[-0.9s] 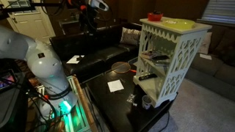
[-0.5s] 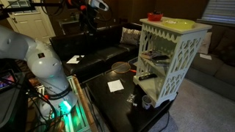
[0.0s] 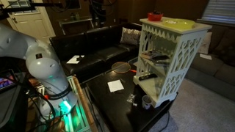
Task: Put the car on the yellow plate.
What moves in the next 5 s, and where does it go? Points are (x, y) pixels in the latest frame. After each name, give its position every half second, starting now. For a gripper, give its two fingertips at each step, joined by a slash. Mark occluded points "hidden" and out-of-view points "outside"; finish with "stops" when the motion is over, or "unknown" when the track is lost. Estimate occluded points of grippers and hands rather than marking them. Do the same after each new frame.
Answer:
gripper: (103, 26)/(97, 21) (125, 5)/(118, 3) (132, 1)/outside outside outside (156, 6)/(147, 6) (160, 11)/(151, 10) (164, 9)/(155, 8) (164, 9)/(155, 8) (162, 12)/(154, 10) (161, 13)/(153, 12)

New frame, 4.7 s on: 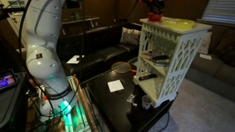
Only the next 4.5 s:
dark toy car: (155, 15) (156, 15) (156, 15) hidden hidden hidden (179, 12) (179, 16) (181, 19) (181, 19)
gripper: (161, 13)/(153, 11) (161, 14)/(153, 12) (160, 15)/(154, 14) (162, 13)/(156, 11) outside outside (187, 5)/(179, 4) (183, 14)/(176, 13) (183, 16)/(175, 14) (182, 1)/outside

